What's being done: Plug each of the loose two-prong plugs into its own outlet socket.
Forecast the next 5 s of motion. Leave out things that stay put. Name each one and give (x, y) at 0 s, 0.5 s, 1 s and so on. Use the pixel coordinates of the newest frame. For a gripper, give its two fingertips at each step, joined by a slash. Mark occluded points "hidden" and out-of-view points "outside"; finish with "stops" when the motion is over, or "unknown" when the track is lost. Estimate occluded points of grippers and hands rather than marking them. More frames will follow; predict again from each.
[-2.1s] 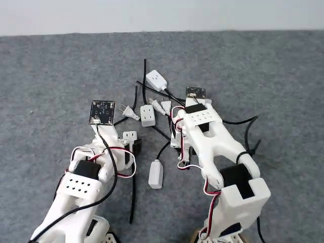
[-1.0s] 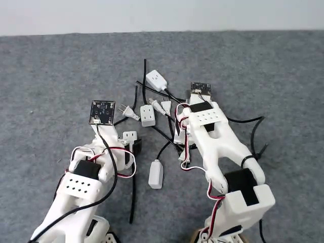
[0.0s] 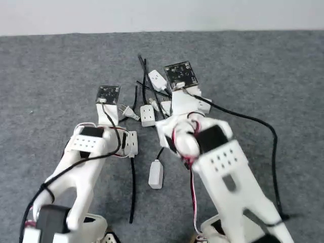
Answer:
left gripper: (113, 137)/(125, 136) (119, 142)/(130, 143) (125, 146)/(135, 151) (119, 147)/(130, 152) (95, 143)/(108, 144) (81, 140)/(95, 139) (81, 140)/(95, 139) (81, 140)/(95, 139) (77, 139)/(92, 137) (61, 140)/(75, 136) (52, 139)/(66, 134)
right gripper: (170, 133)/(179, 130) (164, 137)/(173, 134) (158, 142)/(167, 137) (151, 143)/(159, 138) (141, 140)/(149, 135) (135, 138)/(142, 132) (132, 137)/(139, 132) (129, 137)/(137, 131) (128, 140)/(136, 135) (127, 145)/(136, 142) (128, 143)/(137, 140)

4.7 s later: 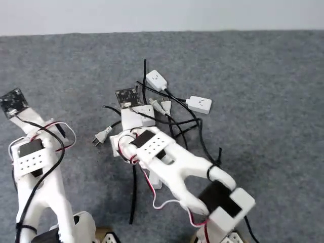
white outlet socket with black cord: hidden hidden hidden hidden hidden hidden (308, 191) (299, 183) stops
white outlet socket with black cord: (156, 175) (156, 175) (157, 175) (159, 175) (159, 175) (159, 175) (159, 175) (158, 175) (157, 175) (151, 174) (147, 173)
left gripper: (52, 140)/(65, 136) (53, 138)/(66, 133) (56, 139)/(69, 133) (59, 140)/(73, 134) (81, 147)/(96, 144) (116, 159)/(132, 161) (151, 171)/(169, 177) (152, 169)/(167, 177) (151, 169)/(166, 176) (144, 170)/(157, 175) (141, 167)/(154, 173)
right gripper: (127, 147)/(137, 144) (129, 141)/(138, 138) (193, 149)/(202, 148) (257, 158)/(266, 159) (282, 163)/(293, 167) (282, 167)/(295, 172) (281, 171)/(297, 178) (263, 177)/(285, 185) stops

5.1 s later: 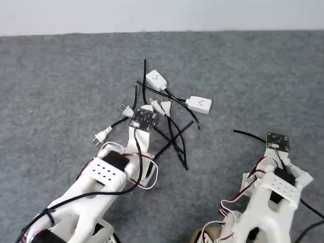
white outlet socket with black cord: (147, 173) (143, 173) (145, 174) (145, 166) (144, 156) (128, 142) (136, 148) (144, 165) (146, 174) stops
white outlet socket with black cord: (147, 115) (147, 115) (147, 115) (146, 114) (143, 112) (136, 105) (141, 108) stops
left gripper: (140, 167)/(153, 172) (135, 169)/(147, 178) (138, 173)/(153, 182) (138, 169)/(153, 177) (136, 162)/(151, 170) (120, 149)/(139, 151) (128, 154)/(145, 156) (137, 168)/(157, 174) (130, 171)/(160, 179) (109, 159)/(139, 163) (77, 150)/(94, 144)
right gripper: (261, 178)/(283, 186) (261, 178)/(283, 186) (261, 178)/(283, 186) (261, 178)/(283, 186) (261, 178)/(283, 186) (261, 178)/(283, 186) (261, 178)/(283, 186) (261, 178)/(283, 186) (261, 178)/(283, 186) (250, 174)/(271, 180) (192, 151)/(210, 148)

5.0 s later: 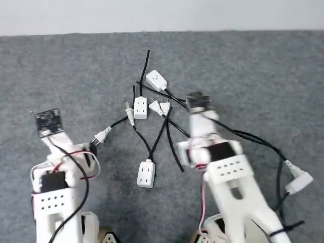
white two-prong plug with black cord: (103, 135) (103, 135) (103, 135) (102, 136) (101, 136) (101, 137) (101, 140) (115, 168) (127, 158) (125, 158) hidden
left gripper: (77, 150)/(94, 144) (48, 149)/(61, 143) (38, 149)/(49, 143) stops
right gripper: (192, 151)/(210, 148) (138, 137)/(151, 129) (107, 129)/(121, 129) (101, 130)/(114, 134) (99, 130)/(112, 134) (99, 131)/(110, 135) (99, 133)/(108, 136) (108, 162)/(117, 159) (117, 152)/(127, 149) (113, 155)/(123, 150) (109, 162)/(118, 158)

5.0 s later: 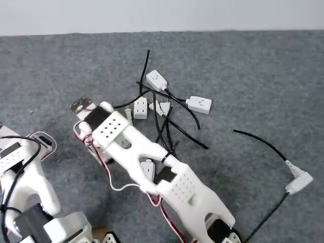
white two-prong plug with black cord: hidden (126, 157) (128, 157) hidden hidden hidden hidden hidden (131, 177) (129, 174) (127, 170)
left gripper: (40, 148)/(51, 143) (40, 148)/(51, 143) (40, 148)/(51, 143) (48, 148)/(60, 143) (62, 147)/(74, 144) (75, 146)/(88, 144) (88, 158)/(99, 159) (95, 167)/(104, 172) (90, 168)/(100, 173) (81, 164)/(92, 165) (76, 160)/(88, 159)
right gripper: (109, 162)/(118, 158) (118, 153)/(128, 149) (121, 153)/(130, 149) (122, 153)/(131, 148) (124, 153)/(132, 148) (125, 153)/(133, 147) (125, 153)/(132, 146) (122, 155)/(131, 148) (130, 151)/(141, 144) (136, 146)/(149, 138) (143, 147)/(156, 139)

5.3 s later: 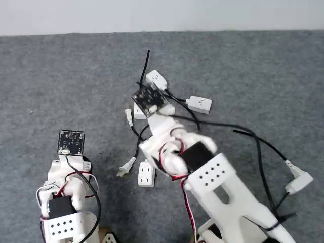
right gripper: (151, 152)/(164, 144) (135, 159)/(149, 154) (126, 163)/(140, 161) (125, 164)/(140, 162) (124, 164)/(138, 162) (125, 165)/(138, 164) (125, 164)/(137, 164) (125, 161)/(135, 163) stops

